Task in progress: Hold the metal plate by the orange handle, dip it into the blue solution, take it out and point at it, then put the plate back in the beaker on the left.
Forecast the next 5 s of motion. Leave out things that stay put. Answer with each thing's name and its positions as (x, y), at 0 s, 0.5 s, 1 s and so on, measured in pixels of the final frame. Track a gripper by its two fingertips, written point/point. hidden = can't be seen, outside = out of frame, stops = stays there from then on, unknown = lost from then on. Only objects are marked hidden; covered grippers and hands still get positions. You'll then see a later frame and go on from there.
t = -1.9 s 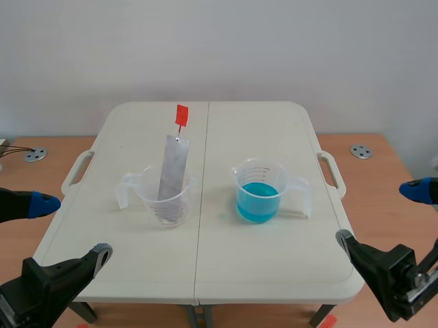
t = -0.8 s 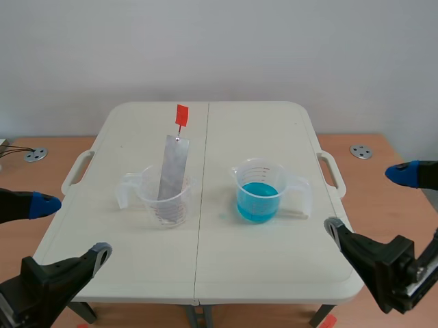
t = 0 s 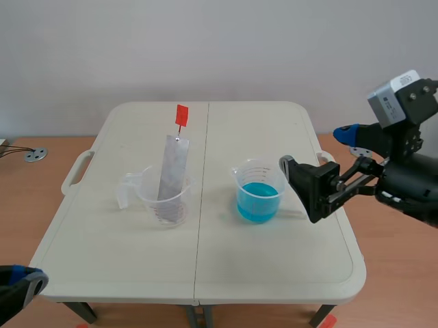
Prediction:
metal plate with orange handle: (173, 171) (173, 171) (173, 171) (173, 171) (173, 171) (173, 171) (173, 171) (167, 165) (159, 158) (151, 151) (162, 123)
robot's left gripper: (39, 279)/(39, 279) outside stops
robot's right gripper: (288, 160)/(338, 135) (239, 139)/(283, 122) (199, 119)/(243, 104) (165, 115)/(208, 103) (156, 116)/(196, 107) (168, 116)/(187, 111) (176, 114)/(180, 113) (170, 115)/(171, 115) (153, 114)/(154, 113) (138, 99)/(140, 99) (148, 64)/(150, 63)

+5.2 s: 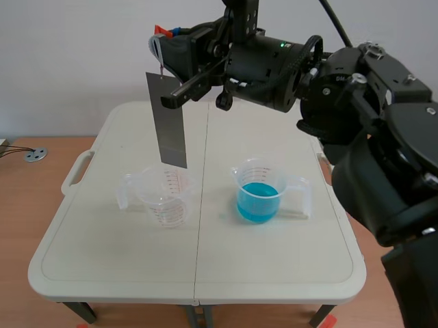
metal plate with orange handle: (168, 109) (203, 108) (238, 108) (272, 107) stops
robot's left gripper: outside outside outside (22, 215)/(22, 215) (108, 172)/(108, 172) (180, 171)/(180, 171) (229, 159)/(229, 159) (242, 158)/(242, 158) (242, 157)/(242, 157) (204, 146)/(204, 146) (122, 174)/(122, 174)
robot's right gripper: (156, 43)/(157, 43) (204, 21)/(205, 20) (274, 27)/(276, 26) (282, 38)/(284, 37) (282, 40)/(283, 40) (282, 40)/(283, 39) (282, 40)/(283, 39) (282, 38)/(283, 37) (282, 38)/(283, 37) (282, 39)/(283, 39) (281, 42)/(283, 41)

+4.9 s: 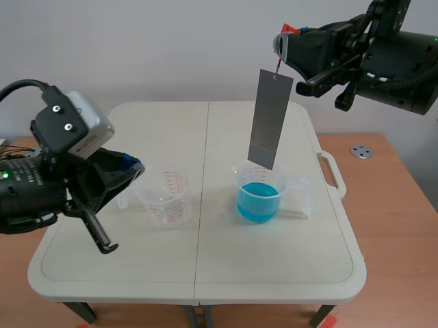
metal plate with orange handle: (270, 109) (275, 113) (275, 112) (270, 141) (266, 164) (267, 169) stops
robot's left gripper: (140, 166)/(140, 166) (50, 219)/(50, 219) outside outside stops
robot's right gripper: (281, 41)/(283, 40) (282, 48)/(283, 48) (284, 48)/(285, 47) (275, 86)/(276, 85) (273, 122)/(274, 122) (275, 129)/(276, 128) stops

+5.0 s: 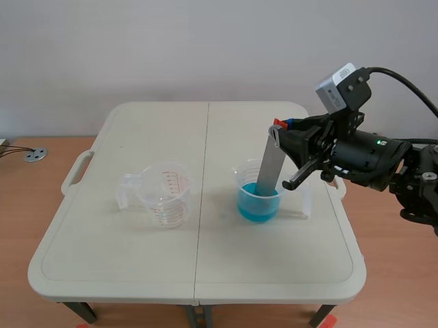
metal plate with orange handle: (269, 168) (261, 154) (268, 128) (265, 109) (262, 90) (268, 82) stops
robot's left gripper: outside outside outside outside outside (49, 149)/(49, 149) (138, 145)/(138, 145) (207, 143)/(207, 143) (223, 145)/(223, 145) (224, 144)/(224, 144) (207, 144)/(207, 144)
robot's right gripper: (274, 130)/(275, 129) (266, 107)/(267, 106) (272, 78)/(274, 76) (274, 48)/(276, 47) (270, 18)/(272, 16) (280, 2)/(281, 1) stops

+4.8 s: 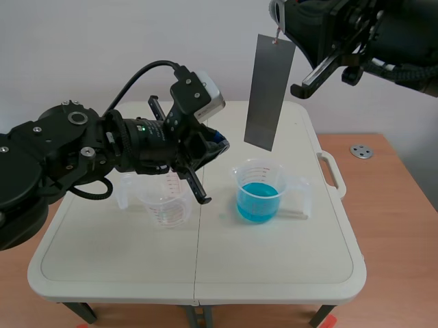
metal plate with orange handle: (269, 81) (269, 81) (269, 82) (253, 71) (223, 63) (182, 64) (156, 73) (145, 96) (143, 116) (151, 137) (159, 159)
robot's left gripper: (224, 144)/(224, 144) (154, 136)/(154, 136) (63, 179)/(63, 179) outside outside stops
robot's right gripper: (280, 3)/(281, 2) (279, 3)/(281, 1) (279, 4)/(281, 2) outside outside outside outside (130, 25)/(132, 25) (127, 49)/(128, 48) (132, 73)/(133, 73) (146, 110)/(147, 109)

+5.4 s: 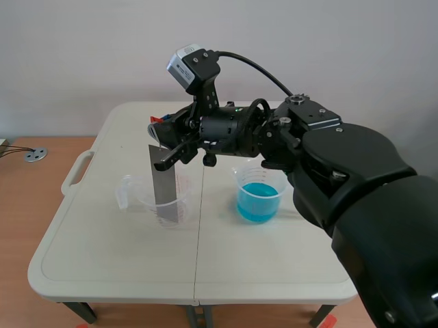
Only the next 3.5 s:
metal plate with orange handle: (164, 176) (167, 175) (171, 173) stops
robot's left gripper: outside outside outside outside outside/(38, 151) (71, 106)/(122, 151) (119, 113)/(167, 162) (124, 111)/(171, 161)
robot's right gripper: (153, 128)/(154, 127) (145, 141)/(167, 125) (130, 140)/(173, 114) (186, 111)/(228, 86) (270, 154)/(312, 125) (330, 167)/(377, 139) (329, 175)/(375, 146) (329, 175)/(375, 146)

